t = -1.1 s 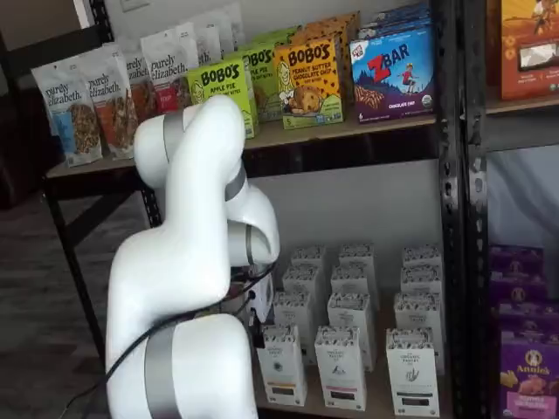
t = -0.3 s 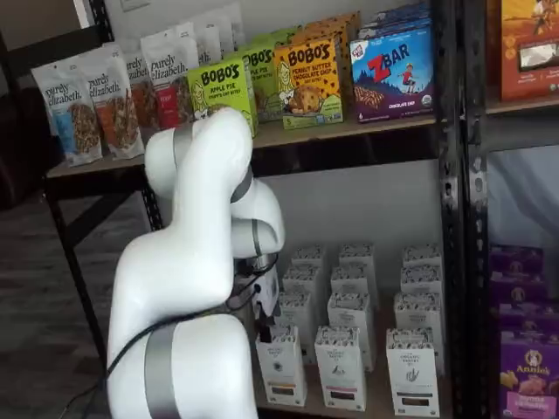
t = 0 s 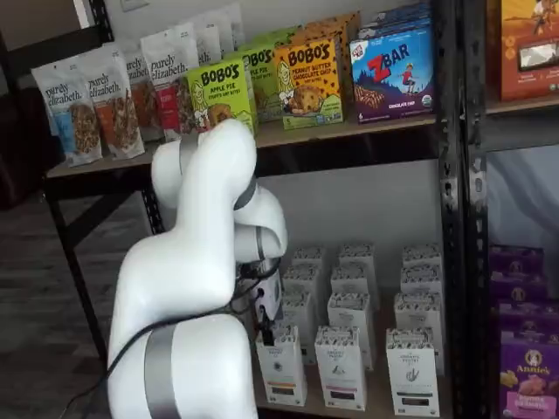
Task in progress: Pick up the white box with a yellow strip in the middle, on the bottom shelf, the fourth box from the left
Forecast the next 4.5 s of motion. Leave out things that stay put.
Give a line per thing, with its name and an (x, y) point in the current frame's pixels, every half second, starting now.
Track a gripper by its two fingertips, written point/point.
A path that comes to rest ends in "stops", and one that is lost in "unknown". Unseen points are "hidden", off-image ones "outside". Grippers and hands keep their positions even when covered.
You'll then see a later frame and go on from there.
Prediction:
gripper: (269, 336)/(277, 313) (273, 342)/(281, 319) (275, 349)/(283, 326) (276, 351)/(282, 331) (277, 352)/(282, 334) (277, 350)/(282, 337) (276, 352)/(280, 339) (272, 361)/(276, 346) (269, 358)/(274, 343) (268, 348)/(274, 332)

